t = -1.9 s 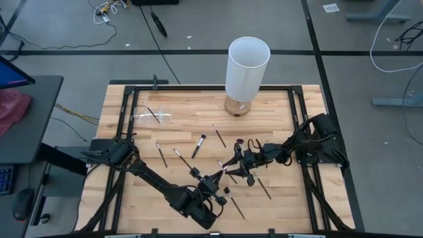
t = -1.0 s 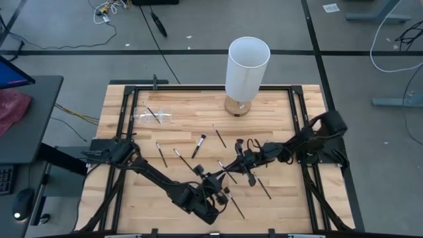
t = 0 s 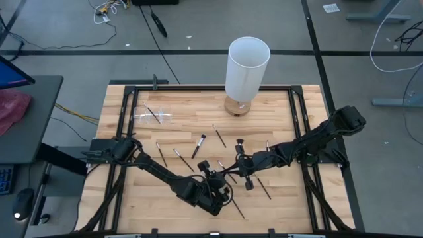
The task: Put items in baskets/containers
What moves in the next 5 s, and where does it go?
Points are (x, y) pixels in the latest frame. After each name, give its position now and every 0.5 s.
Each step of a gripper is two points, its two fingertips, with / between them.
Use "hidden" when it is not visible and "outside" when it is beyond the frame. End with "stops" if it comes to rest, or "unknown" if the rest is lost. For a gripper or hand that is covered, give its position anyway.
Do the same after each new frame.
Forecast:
thin makeup brush: (223, 172) (202, 159) (189, 143) (187, 124) (174, 103) hidden hidden hidden hidden hidden (165, 113)
robot's left gripper: (226, 171)/(226, 171) (205, 161)/(206, 161) (184, 140)/(184, 140) (196, 130)/(196, 130) (173, 98)/(173, 98) (163, 100)/(164, 100) (162, 104)/(163, 104) (164, 108)/(165, 107) (162, 108)/(165, 108) (164, 104)/(169, 105) (189, 125)/(192, 128)
robot's right gripper: (225, 171)/(225, 170) (236, 156)/(236, 151) (240, 161)/(239, 156) stops

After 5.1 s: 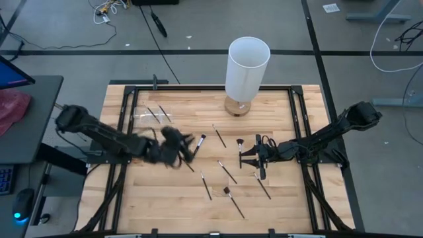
thick makeup brush: (198, 146) (198, 146) (198, 146) (198, 146) (198, 146) (199, 147) (204, 149) (221, 151) (227, 153) (233, 155) (236, 158)
robot's left gripper: (193, 135)/(195, 137) (200, 176)/(201, 178) (193, 174)/(194, 175) (194, 150)/(203, 156) (196, 141)/(204, 147) (196, 145)/(202, 149) (199, 149)/(200, 150) (224, 149)/(225, 151) (236, 150)/(237, 152) (240, 153)/(241, 156) (240, 154)/(241, 156)
robot's right gripper: (239, 161)/(239, 156) (240, 161)/(239, 156) (240, 161)/(239, 156) (240, 161)/(239, 156) (240, 161)/(240, 156) (240, 161)/(240, 156) (240, 161)/(240, 156) (240, 162)/(240, 157) (235, 165)/(234, 159) (224, 168)/(223, 158) (225, 164)/(224, 161)

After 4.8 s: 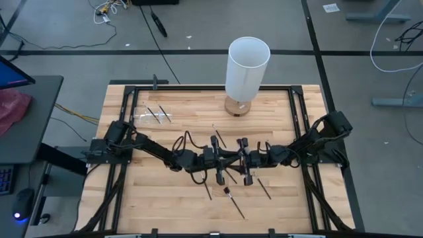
thick makeup brush: (237, 156) (235, 160) (235, 162) (235, 161) (234, 158) (231, 156) (202, 134) (153, 106) hidden hidden hidden
robot's left gripper: (240, 153)/(241, 156) (239, 153)/(241, 160) (233, 154)/(237, 167) (236, 154)/(239, 163) (238, 157)/(239, 161) (237, 157)/(238, 160) (202, 131)/(203, 132) (152, 101)/(155, 102) (134, 100)/(136, 99) (135, 106)/(137, 105) (136, 109)/(139, 108)
robot's right gripper: (225, 165)/(224, 158) (224, 164)/(223, 163) (233, 162)/(233, 161) (231, 163)/(232, 161) (232, 163)/(232, 162) (233, 165)/(232, 161) stops

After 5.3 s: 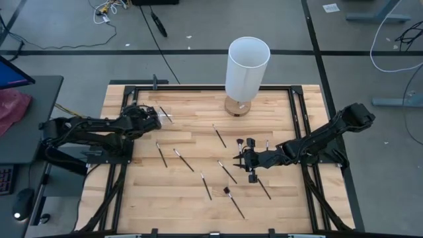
robot's left gripper: (136, 109)/(140, 108) (137, 107)/(140, 106) (138, 98)/(142, 99) (170, 116)/(174, 118) (191, 137)/(194, 139) (195, 141)/(198, 143) stops
robot's right gripper: (233, 164)/(233, 159) (233, 164)/(233, 158) (233, 164)/(233, 158) (233, 164)/(233, 158) (237, 156)/(239, 149) (261, 150)/(267, 143) (262, 152)/(267, 147) (255, 155)/(258, 150) (258, 155)/(260, 150) (258, 152)/(260, 150) (258, 151)/(258, 150)

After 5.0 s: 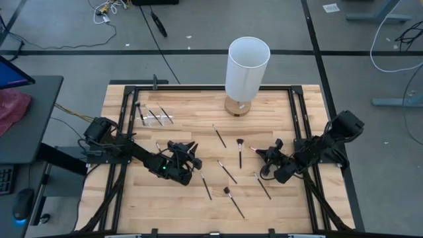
small-tipped makeup brush: (260, 153) (260, 153) (258, 159) (256, 170) (256, 175) (256, 175) (252, 174) (249, 174) (204, 151) (151, 120) hidden
robot's left gripper: (195, 142)/(198, 144) (195, 142)/(198, 144) (203, 144)/(206, 147) (228, 165)/(229, 169) (249, 169)/(249, 181) (252, 173)/(252, 182) (252, 176)/(252, 177) (245, 173)/(245, 174) (205, 146)/(205, 147) (161, 120)/(161, 121) (145, 111)/(145, 111)
robot's right gripper: (258, 151)/(258, 150) (257, 154)/(257, 154) (253, 158)/(253, 158) (252, 172)/(252, 171) (254, 178)/(254, 178) (254, 178)/(254, 178) (253, 177)/(253, 176) (251, 175)/(250, 169) (249, 169)/(248, 160) stops

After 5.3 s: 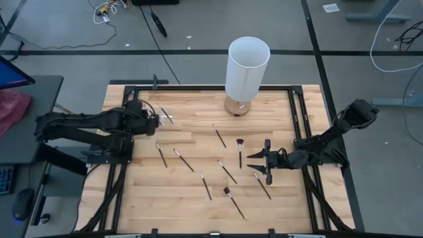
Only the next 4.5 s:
robot's left gripper: (145, 110)/(146, 110) (147, 108)/(148, 108) (150, 111)/(150, 111) (150, 110)/(150, 110) (148, 110)/(150, 110) (145, 108)/(150, 108) (143, 105)/(150, 106) (169, 109)/(174, 112) (193, 137)/(194, 139) (213, 152)/(214, 153)

